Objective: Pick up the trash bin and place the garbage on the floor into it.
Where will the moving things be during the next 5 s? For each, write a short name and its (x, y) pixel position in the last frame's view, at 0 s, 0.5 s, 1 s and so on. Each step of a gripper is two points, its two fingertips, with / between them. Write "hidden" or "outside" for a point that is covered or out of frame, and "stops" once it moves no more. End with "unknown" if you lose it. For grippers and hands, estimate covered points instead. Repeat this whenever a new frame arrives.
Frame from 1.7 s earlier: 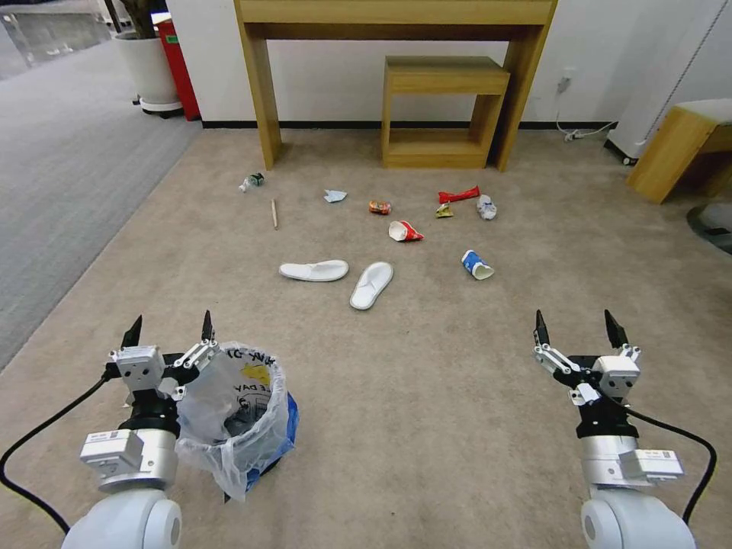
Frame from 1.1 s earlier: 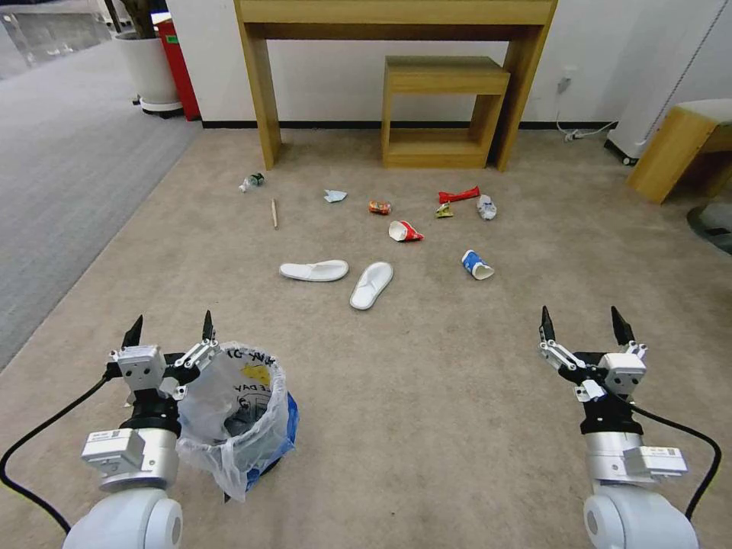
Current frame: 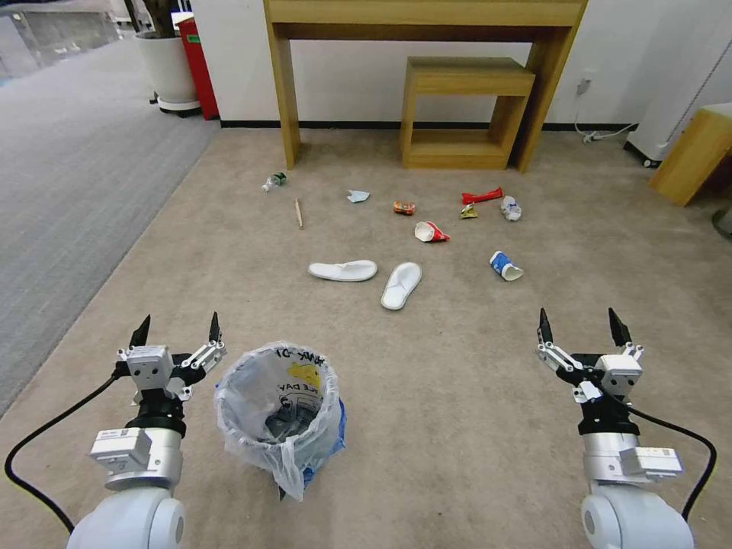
robot's left gripper: (152, 323)/(219, 319) (185, 341)/(245, 339) (216, 410)/(266, 401) (197, 413)/(247, 402) (205, 393)/(258, 383) (190, 390)/(244, 381) (194, 405)/(243, 393) (200, 408)/(248, 394) (208, 408)/(241, 399) (224, 406)/(230, 404) (232, 404)/(233, 404)
robot's right gripper: (611, 312)/(543, 312) (610, 312)/(542, 312) (610, 312)/(541, 312) (607, 314)/(539, 315) (604, 314)/(537, 316) (602, 314)/(534, 317) (603, 314)/(535, 317) (599, 315)/(531, 318) (595, 314)/(528, 318) stops

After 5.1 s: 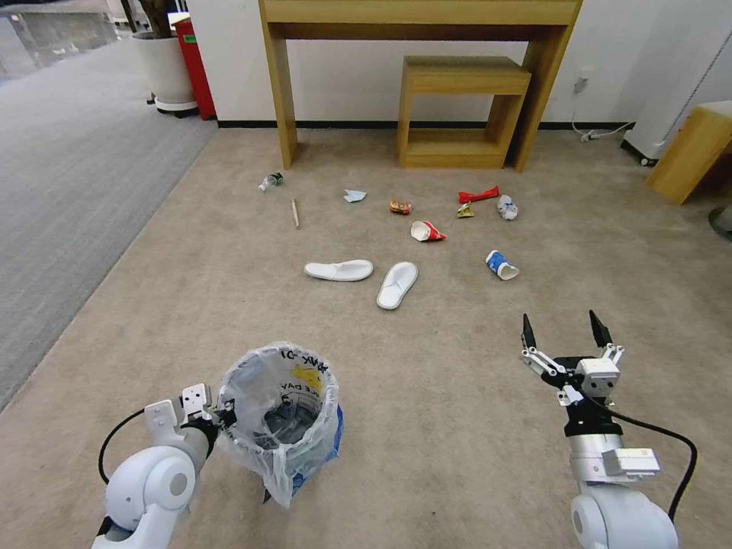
trash bin with plastic liner: (280, 419) (276, 394) (271, 370) (250, 367) (224, 370) (212, 370) (208, 370) (208, 371) (207, 372) (207, 371) (213, 366)
white slipper: (397, 285) (397, 285) (397, 285) (397, 286) (397, 287) (400, 311) (405, 352) (414, 407) (449, 457) (465, 470) (463, 469)
white slipper: (340, 271) (340, 271) (340, 271) (340, 271) (340, 272) (339, 294) (337, 330) (336, 379) (360, 421) (374, 432) (373, 431)
robot's left gripper: (232, 404)/(233, 404) (222, 381)/(223, 381) (214, 366)/(215, 366) (193, 364)/(194, 364) (159, 369)/(161, 368) (142, 367)/(143, 366) (144, 366)/(145, 365) (147, 367)/(148, 366) (145, 367)/(147, 366) (145, 366)/(146, 366) (151, 360)/(152, 359)
robot's right gripper: (591, 315)/(525, 318) (598, 311)/(531, 313) (607, 311)/(538, 313) (609, 312)/(540, 313) (604, 313)/(537, 314) (603, 313)/(536, 314) (604, 313)/(537, 314) (604, 313)/(537, 314) (605, 312)/(537, 313) (600, 323)/(534, 321) (531, 386)/(484, 374)

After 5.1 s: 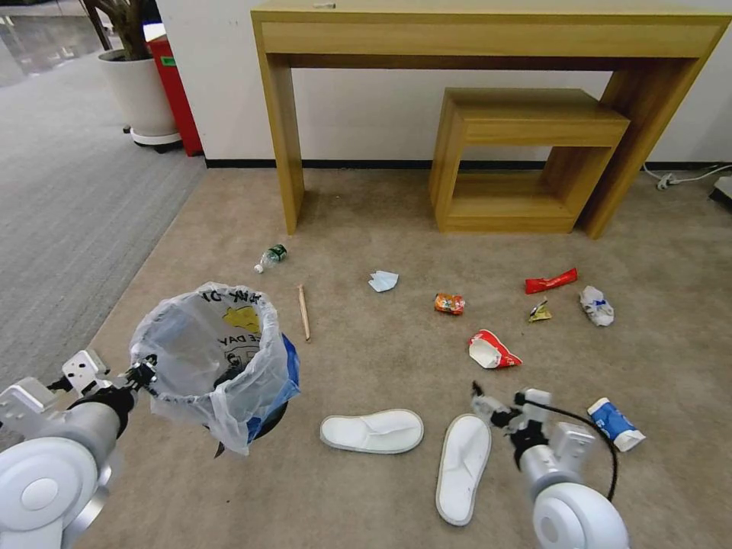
trash bin with plastic liner: (215, 365) (217, 366) (222, 372) (223, 372) (223, 372) (224, 373) (228, 375) (258, 392) (286, 406) (313, 415) (340, 424)
white slipper: (463, 469) (463, 469) (463, 469) (463, 469) (463, 469) (463, 465) (472, 454) (448, 351) (415, 295) (368, 308) (322, 321)
robot's left gripper: (155, 359)/(156, 358) (156, 360)/(158, 359) (161, 364)/(163, 363) (163, 364)/(164, 363) (163, 364)/(164, 363) (164, 363)/(165, 362) (168, 365)/(169, 364) (196, 370)/(197, 370) (245, 387)/(246, 386) (282, 395)/(283, 394) (291, 390)/(292, 390)
robot's right gripper: (518, 398)/(472, 386) (465, 448)/(424, 436) (484, 444)/(443, 433) (485, 449)/(444, 439) (475, 452)/(452, 446) (468, 448)/(468, 448) (478, 436)/(478, 436) (490, 324)/(490, 324) (409, 289)/(408, 289) (350, 304)/(350, 304) (328, 331)/(327, 331)

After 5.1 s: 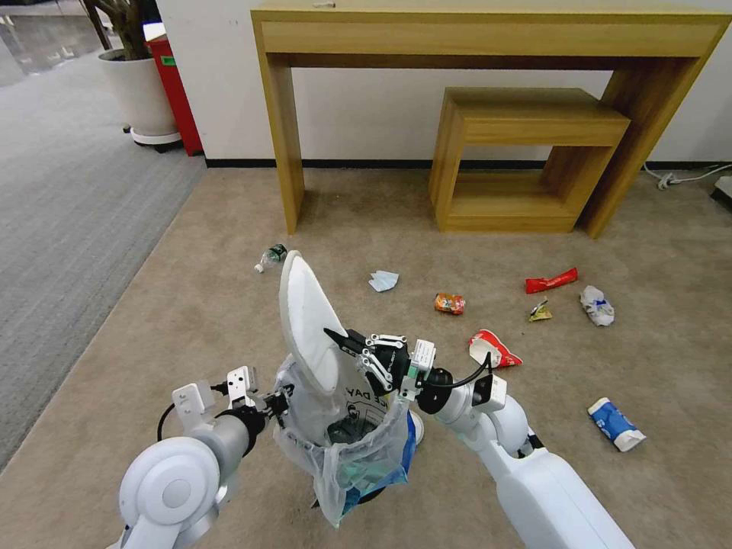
trash bin with plastic liner: (345, 425) (343, 424) (337, 416) (264, 384) (216, 380) (203, 378) (204, 377) (209, 375) (217, 374) stops
white slipper: (312, 324) (327, 399) (321, 412) (248, 383) (202, 381) (189, 379) (190, 378) (194, 377) (201, 375) stops
white slipper: (373, 431) (373, 431) (373, 431) (373, 431) (373, 431) (387, 431) (425, 431) (430, 434) (434, 474) (436, 482) (436, 482)
robot's left gripper: (292, 389)/(293, 389) (290, 386)/(292, 385) (282, 381)/(283, 381) (221, 362)/(222, 361) (141, 359)/(142, 358) (146, 361)/(147, 360) (149, 361)/(150, 360) (149, 359)/(150, 358) (160, 359)/(162, 358) stops
robot's right gripper: (328, 331)/(328, 332) (343, 315)/(332, 335) (362, 309)/(335, 360) (485, 268)/(438, 284) (545, 293)/(494, 294) (539, 298)/(488, 298) (533, 298)/(483, 299) (531, 300)/(481, 301) (530, 302)/(479, 304) (492, 323)/(451, 346) (469, 399)/(464, 446)

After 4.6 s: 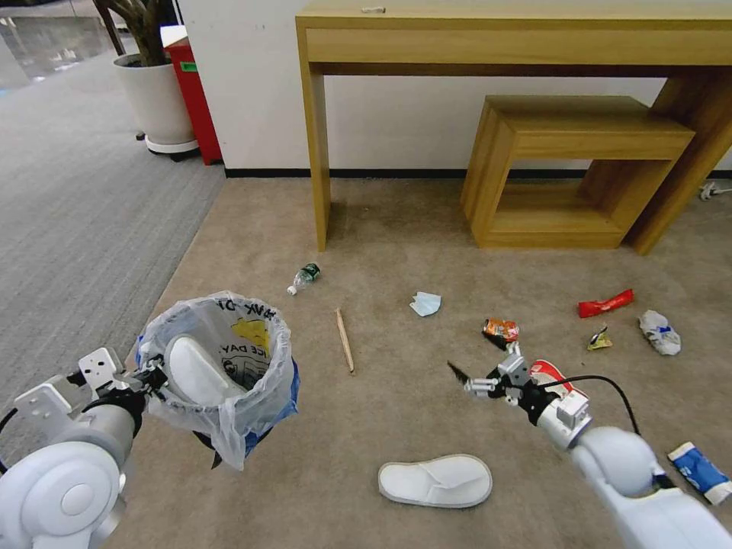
white slipper: (436, 482) (436, 482) (436, 482) (436, 482) (436, 482) (436, 482) (436, 482) (437, 484) (438, 487) (439, 476) (438, 419)
robot's right gripper: (484, 334)/(449, 364) (471, 404)/(468, 451) (476, 414)/(479, 459) (471, 427)/(476, 473) (457, 429)/(461, 474) (435, 437)/(437, 481) (433, 455)/(440, 502) (444, 468)/(452, 515) (452, 480)/(456, 502) (454, 482)/(454, 483) (446, 426)/(446, 427)

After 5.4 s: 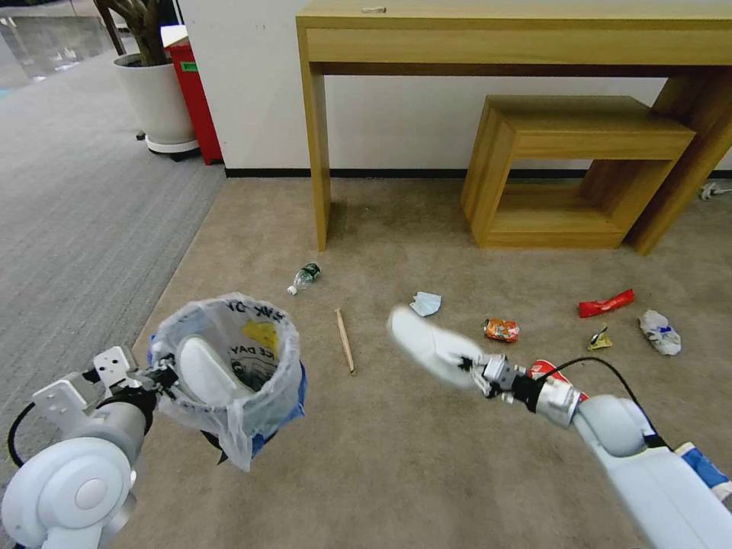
trash bin with plastic liner: (228, 376) (261, 392) (311, 410) (336, 412) (344, 408) (345, 411) (301, 397) (240, 378) (189, 364) (161, 360) (150, 357)
white slipper: (213, 377) (244, 391) (294, 405) (317, 405) (323, 402) (325, 405) (281, 393) (220, 376) (169, 364) (139, 360) (127, 358)
white slipper: (438, 348) (434, 254) (390, 268) (343, 306) (331, 329) (333, 365) (292, 377) (235, 377) (188, 377) (164, 374) (156, 373)
robot's left gripper: (175, 358)/(177, 358) (203, 365)/(204, 364) (268, 378)/(269, 377) (290, 373)/(291, 373) (294, 369)/(295, 368) (294, 370)/(295, 370) (290, 367)/(291, 367) (227, 348)/(228, 347) (121, 343)/(123, 342) (85, 342)/(86, 341) (86, 341)/(87, 341)
robot's right gripper: (448, 346)/(448, 347) (447, 275)/(447, 275) (395, 295)/(395, 295) (349, 333)/(349, 334) (342, 355)/(342, 356) (352, 345)/(349, 354) (365, 329)/(351, 369) (427, 273)/(392, 307) (498, 262)/(453, 275) (499, 279)/(454, 291) (495, 282)/(450, 296)

